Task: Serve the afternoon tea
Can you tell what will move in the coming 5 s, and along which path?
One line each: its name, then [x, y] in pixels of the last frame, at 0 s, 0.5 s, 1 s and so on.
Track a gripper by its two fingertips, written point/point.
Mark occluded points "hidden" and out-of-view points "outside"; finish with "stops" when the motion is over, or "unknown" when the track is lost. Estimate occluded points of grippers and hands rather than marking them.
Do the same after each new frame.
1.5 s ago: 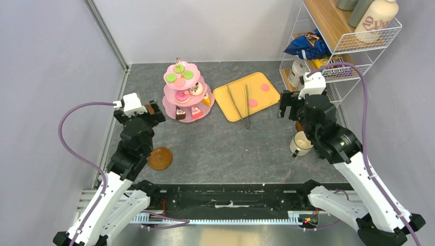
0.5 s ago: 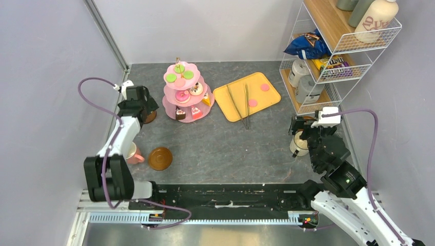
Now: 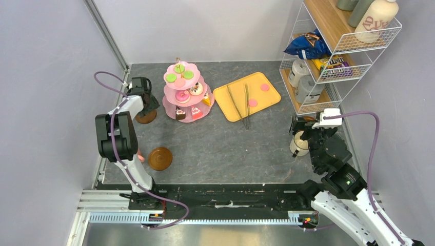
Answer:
brown wooden coaster: [145, 114] [146, 116] [146, 117] [147, 118] [147, 121] [147, 124] stops
robot's left gripper: [145, 114]/[155, 108] [148, 117]/[156, 112] [149, 123]/[156, 117] [146, 118]/[156, 112] [151, 117]/[157, 113] [151, 121]/[157, 118] [154, 121]/[161, 118] [150, 123]/[163, 116] [153, 139]/[168, 131] [158, 159]/[171, 151] [167, 153]/[173, 150]

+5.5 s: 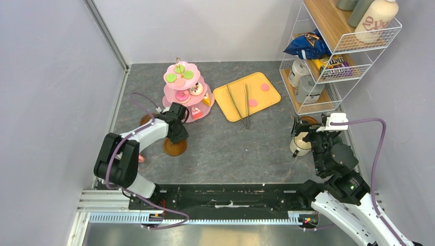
brown wooden coaster: [175, 145] [181, 138] [183, 141] [182, 141] [176, 140] stops
pink mug: [130, 154] [130, 154] [130, 154] [130, 154] [130, 154] [130, 154] [130, 154] [130, 154] [130, 154] [132, 151] [137, 131]
robot's left gripper: [179, 141]/[185, 138] [186, 134]/[191, 131] [186, 136]/[192, 133] [183, 140]/[188, 138] [175, 140]/[180, 137] [173, 143]/[178, 140] [163, 133]/[173, 126] [131, 137]/[143, 125] [131, 146]/[141, 136] [136, 142]/[137, 141] [144, 126]/[145, 125]

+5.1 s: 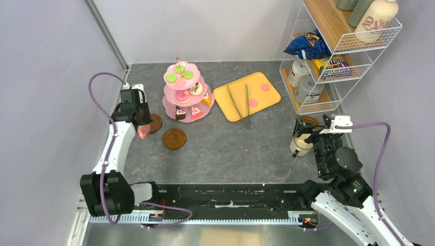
pink mug: [139, 124] [145, 119] stops
cream mug with black handle: [301, 143] [301, 143] [301, 143] [301, 143] [301, 143] [301, 143] [301, 143] [301, 143] [299, 142] [286, 140] [260, 141]
robot's left gripper: [146, 119]/[147, 119] [155, 112]/[155, 112] [155, 113]/[156, 113] [154, 116]/[155, 116] [147, 111]/[160, 114] [144, 98]/[165, 102] [142, 108]/[165, 110] [141, 108]/[164, 110] [143, 108]/[166, 110] [151, 109]/[173, 111] [179, 119]/[195, 117]
robot's right gripper: [296, 114]/[320, 113] [294, 114]/[318, 113] [293, 114]/[317, 113] [293, 114]/[317, 113] [294, 114]/[318, 113] [286, 111]/[310, 111] [303, 124]/[319, 129] [306, 138]/[315, 143] [305, 144]/[312, 147] [296, 142]/[296, 142] [262, 136]/[262, 136]

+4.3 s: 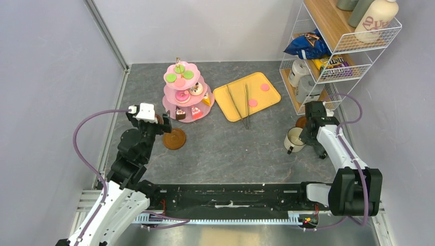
cream mug with black handle: [295, 140] [269, 141] [243, 141] [220, 139] [203, 134] [186, 129] [173, 132] stops
robot's left gripper: [147, 108]/[169, 110] [166, 113]/[184, 112] [202, 129]/[216, 126] [212, 139]/[223, 138] [211, 138]/[211, 138] [179, 129]/[179, 129] [162, 131]/[162, 131] [162, 130]/[162, 130] [162, 133]/[163, 133] [158, 132]/[165, 131] [162, 125]/[176, 123]
robot's right gripper: [305, 143]/[305, 143] [275, 138]/[275, 138] [241, 138]/[241, 138] [236, 138]/[236, 138] [228, 136]/[232, 135] [226, 131]/[238, 129] [236, 133]/[251, 131] stops

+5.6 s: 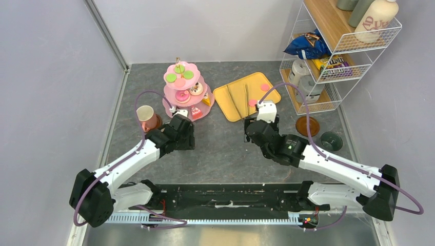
brown wooden coaster: [307, 126] [307, 126] hidden hidden [305, 128] [293, 135] [268, 142] [251, 143] [233, 144] [218, 142] [211, 136]
robot's left gripper: [180, 144]/[193, 144] [174, 144]/[188, 143] [152, 119]/[173, 117] [144, 123]/[164, 119] stops
robot's right gripper: [247, 129]/[264, 127] [254, 126]/[272, 126] [284, 119]/[300, 124] [300, 121]/[307, 127] [299, 126]/[302, 130] [279, 133]/[281, 136] [270, 132]/[279, 137] [274, 143]/[282, 146] [253, 145]/[257, 145] [224, 139]/[228, 139] [218, 127]/[222, 127]

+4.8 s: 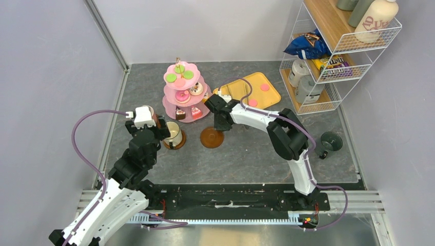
dark green mug: [330, 142] [330, 142] [330, 142] [330, 142] [330, 142] [330, 142] [318, 142] [297, 138] [249, 124] [218, 125] [215, 128]
robot's left gripper: [143, 123]/[163, 119] [143, 123]/[163, 119] [142, 123]/[162, 119] [142, 123]/[162, 119] [143, 123]/[162, 119] [143, 122]/[163, 119] [143, 122]/[163, 119] [143, 122]/[163, 119] [137, 124]/[157, 119] [130, 125]/[149, 118] [131, 124]/[150, 117]
robot's right gripper: [219, 130]/[222, 130] [219, 122]/[223, 122] [232, 119]/[241, 119] [291, 123]/[301, 127] [316, 129]/[325, 136] [315, 135]/[322, 141] [313, 140]/[313, 140] [286, 137]/[287, 137] [239, 128]/[239, 128] [209, 126]/[210, 126] [206, 131]/[206, 131]

